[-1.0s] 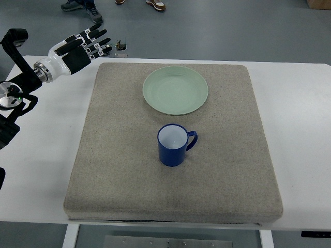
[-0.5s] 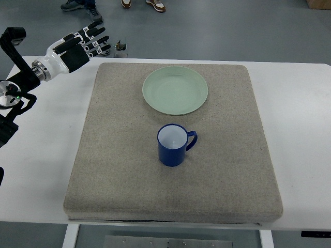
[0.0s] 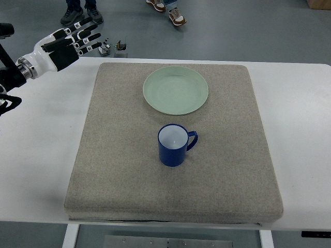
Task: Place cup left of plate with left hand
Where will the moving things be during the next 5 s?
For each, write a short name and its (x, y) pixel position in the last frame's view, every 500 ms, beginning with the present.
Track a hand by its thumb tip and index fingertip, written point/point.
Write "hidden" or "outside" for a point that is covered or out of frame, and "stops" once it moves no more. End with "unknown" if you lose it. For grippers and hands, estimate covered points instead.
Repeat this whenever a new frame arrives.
blue mug with white interior: (175, 145) (175, 145) (175, 145) (175, 145) (175, 145) (176, 144) (176, 143) (173, 135) (158, 101) (127, 79) (107, 78)
black and white five-fingered robot hand: (90, 33)/(92, 19) (102, 94)/(107, 60) (133, 127)/(143, 89) (157, 150)/(170, 111) (168, 155)/(182, 116) (173, 156)/(187, 121) (175, 154)/(187, 125) (173, 144)/(180, 117) (158, 109)/(162, 81) (131, 84)/(127, 59) (112, 82)/(105, 60)

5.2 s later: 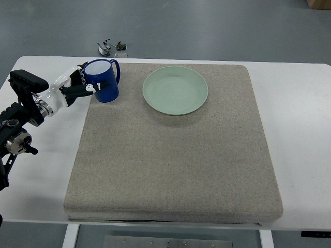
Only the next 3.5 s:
blue mug with white interior: (102, 81) (108, 91) (109, 93) stops
black and white five-fingered robot hand: (108, 84)/(100, 63) (113, 94)/(106, 73) (116, 98)/(109, 68) (97, 79)/(90, 44) (91, 58)/(87, 31) (87, 37)/(88, 20) (87, 29)/(89, 16) (87, 29)/(89, 16)

